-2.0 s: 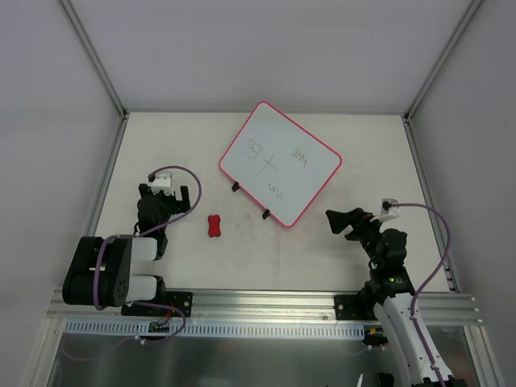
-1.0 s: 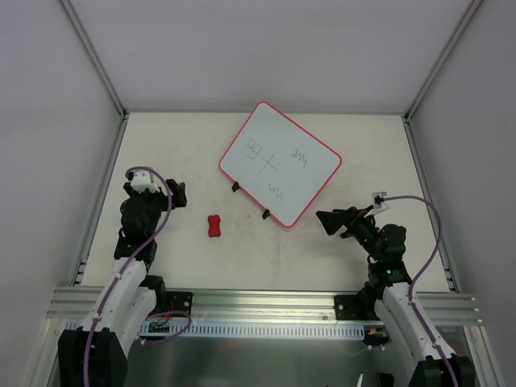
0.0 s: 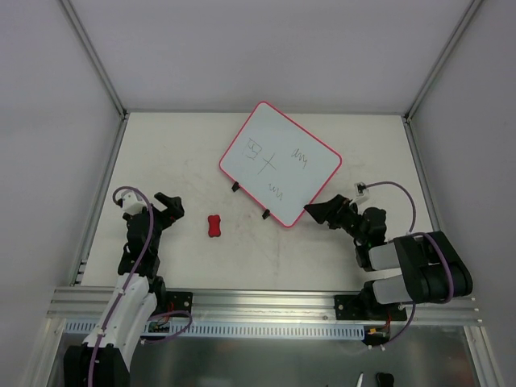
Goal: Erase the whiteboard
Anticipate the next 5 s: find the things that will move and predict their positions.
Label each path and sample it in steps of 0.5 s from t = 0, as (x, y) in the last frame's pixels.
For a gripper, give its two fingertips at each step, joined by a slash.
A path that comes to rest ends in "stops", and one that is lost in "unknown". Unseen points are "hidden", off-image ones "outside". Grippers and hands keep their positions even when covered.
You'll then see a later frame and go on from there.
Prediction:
left gripper: (156, 194)/(178, 198) (156, 193)/(180, 198) (157, 192)/(181, 199) (161, 185)/(187, 195) (180, 176)/(202, 194) (211, 185)/(219, 213) (205, 214)/(223, 220) (204, 221)/(225, 221) (205, 224)/(222, 224) stops
right gripper: (305, 206)/(319, 223) (300, 201)/(314, 215) (299, 199)/(310, 210) (298, 200)/(305, 205) stops

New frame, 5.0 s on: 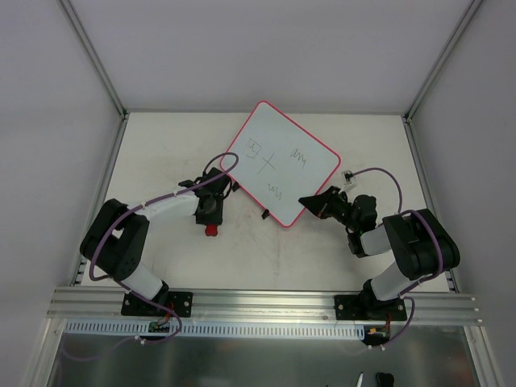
red eraser: (212, 225) (218, 196) (228, 154) (235, 151) (241, 148) (245, 146) (248, 151) (263, 166) (273, 179) (281, 190) (285, 192)
left gripper: (205, 223)/(219, 223) (214, 196)/(223, 193) (227, 157)/(231, 147) (233, 154)/(238, 144) (239, 152)/(244, 142) (242, 151)/(247, 141) (245, 155)/(251, 146) (259, 171)/(265, 162) (269, 184)/(275, 175) (277, 194)/(285, 186) (280, 197)/(287, 187)

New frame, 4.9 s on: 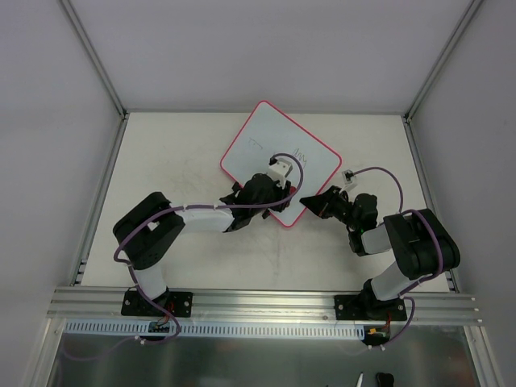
red eraser: (287, 196) (270, 168) (255, 157) (241, 160) (239, 165) (256, 177) (259, 176) (245, 159) (245, 149) (248, 142) (250, 141)
left gripper: (282, 201)/(289, 191) (266, 173)/(272, 164) (251, 162)/(257, 152) (238, 165)/(243, 155) (236, 169)/(241, 160) (253, 181)/(258, 173) (256, 180)/(262, 171) (241, 160)/(247, 153) (242, 150)/(247, 144) (244, 143)/(249, 136) (246, 142)/(252, 135)

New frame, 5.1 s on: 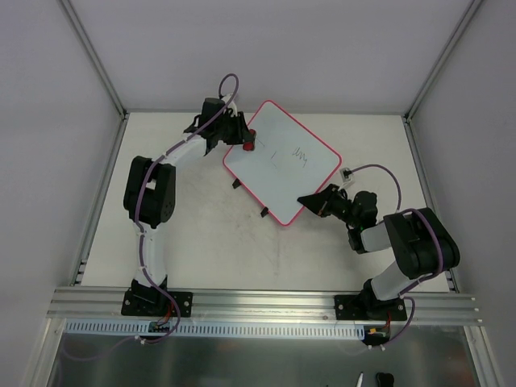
red eraser: (250, 140) (270, 149) (281, 160) (264, 160) (265, 160) (289, 164) (304, 173) (307, 167) (278, 144) (293, 153) (282, 162)
left gripper: (246, 142)/(252, 135) (266, 152)/(272, 145) (277, 165)/(284, 157) (260, 164)/(267, 156) (261, 164)/(268, 156) (284, 169)/(292, 161) (299, 177)/(306, 170) (303, 171)/(310, 163) (274, 147)/(282, 140) (289, 158)/(296, 149) (278, 166)/(285, 158)

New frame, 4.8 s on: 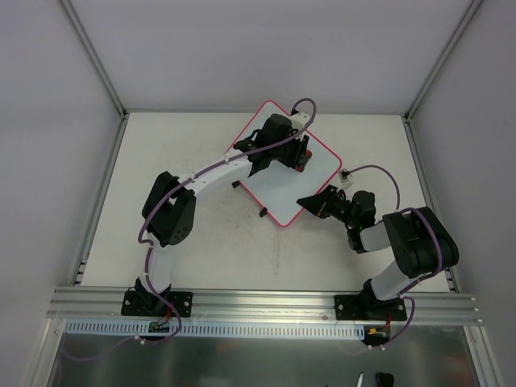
red eraser: (303, 160) (259, 163) (228, 177) (208, 197) (200, 208) stops
left gripper: (298, 165)/(306, 157) (255, 166)/(262, 159) (225, 180)/(231, 173) (203, 199)/(212, 193) (193, 208)/(207, 204) (190, 212)/(208, 207) (187, 212)/(203, 207) (187, 212)/(202, 207) (188, 213)/(204, 208) (190, 192)/(203, 209) (184, 185)/(200, 214)
right gripper: (297, 201)/(303, 206) (296, 201)/(303, 206) (296, 201)/(302, 206) (296, 201)/(302, 206) (296, 201)/(302, 206) (296, 201)/(302, 206) (295, 201)/(302, 206) (296, 200)/(308, 210) (300, 200)/(316, 216) (308, 201)/(323, 221) (317, 206)/(331, 230)

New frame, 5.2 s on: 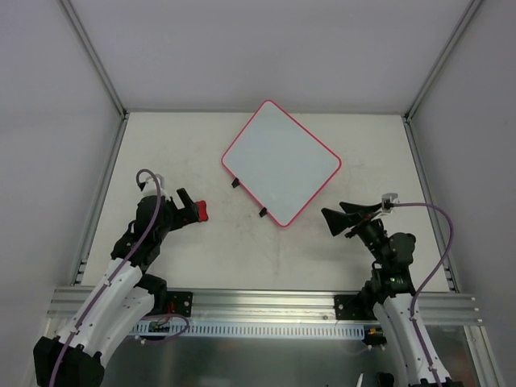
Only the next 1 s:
left gripper: (179, 189)/(198, 218) (176, 202)/(198, 218) (176, 203)/(198, 218)
right gripper: (322, 210)/(334, 235) (325, 220)/(334, 240) (326, 220)/(334, 241)

